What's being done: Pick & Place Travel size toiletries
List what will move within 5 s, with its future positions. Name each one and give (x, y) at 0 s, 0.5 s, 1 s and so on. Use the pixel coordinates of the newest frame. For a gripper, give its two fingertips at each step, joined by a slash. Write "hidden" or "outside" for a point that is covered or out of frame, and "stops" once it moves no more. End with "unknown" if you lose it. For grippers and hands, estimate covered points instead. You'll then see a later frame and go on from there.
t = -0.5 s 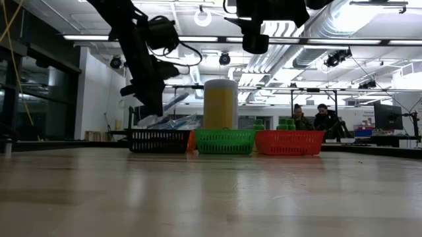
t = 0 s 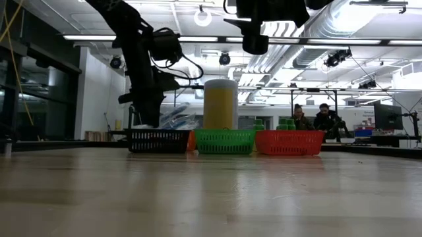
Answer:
packaged toothbrush: (163, 118) (162, 121) (161, 124) stops
robot's left gripper: (157, 126)/(158, 126) (152, 126)/(159, 125) (156, 103)/(162, 101) (152, 66)/(157, 61) (148, 34)/(150, 27) (114, 29)/(111, 18) (100, 38)/(96, 27) (102, 46)/(100, 36) (102, 50)/(101, 40) stops
robot's right gripper: outside/(226, 18) outside/(226, 18) outside/(226, 21) (229, 3)/(230, 24) (252, 15)/(257, 28) (266, 12)/(271, 29) (290, 42)/(295, 60) (308, 62)/(311, 80) (320, 75)/(325, 91) (323, 65)/(325, 81) (323, 65)/(325, 81)

